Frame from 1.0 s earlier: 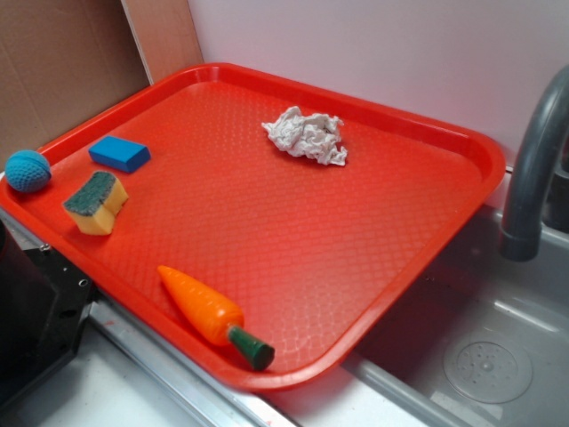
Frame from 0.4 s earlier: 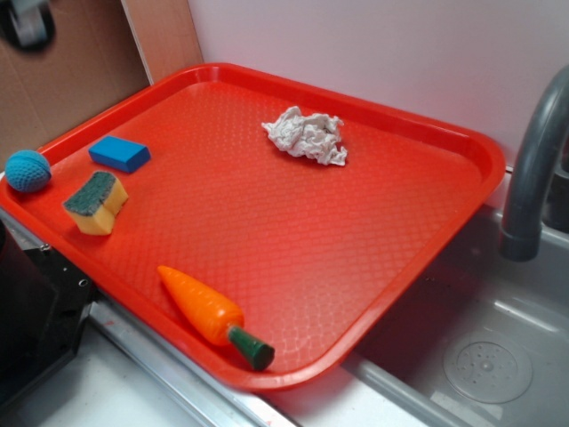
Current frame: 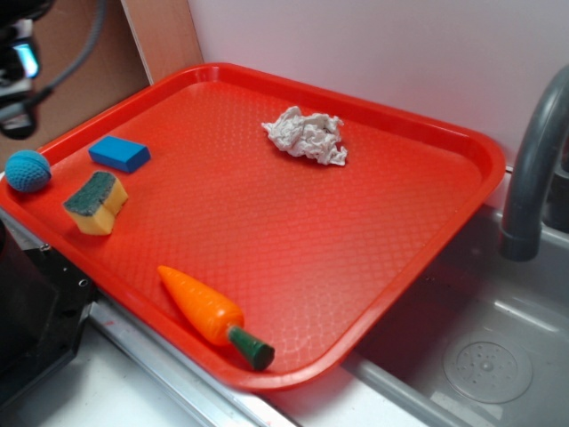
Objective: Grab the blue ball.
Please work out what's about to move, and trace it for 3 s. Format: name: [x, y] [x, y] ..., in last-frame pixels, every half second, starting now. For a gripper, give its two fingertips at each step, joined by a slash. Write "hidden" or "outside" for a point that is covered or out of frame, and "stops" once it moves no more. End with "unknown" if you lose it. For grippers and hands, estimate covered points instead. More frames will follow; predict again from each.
blue crocheted ball: [28, 171] [28, 171] [28, 171] [31, 169] [37, 166] [40, 153] [59, 92]
robot's right gripper: [22, 74]/[32, 119] [5, 76]/[12, 121] [28, 118]/[20, 162] [45, 154]/[29, 196] [44, 158]/[31, 194] [43, 164]/[37, 187] [77, 88]/[83, 110]

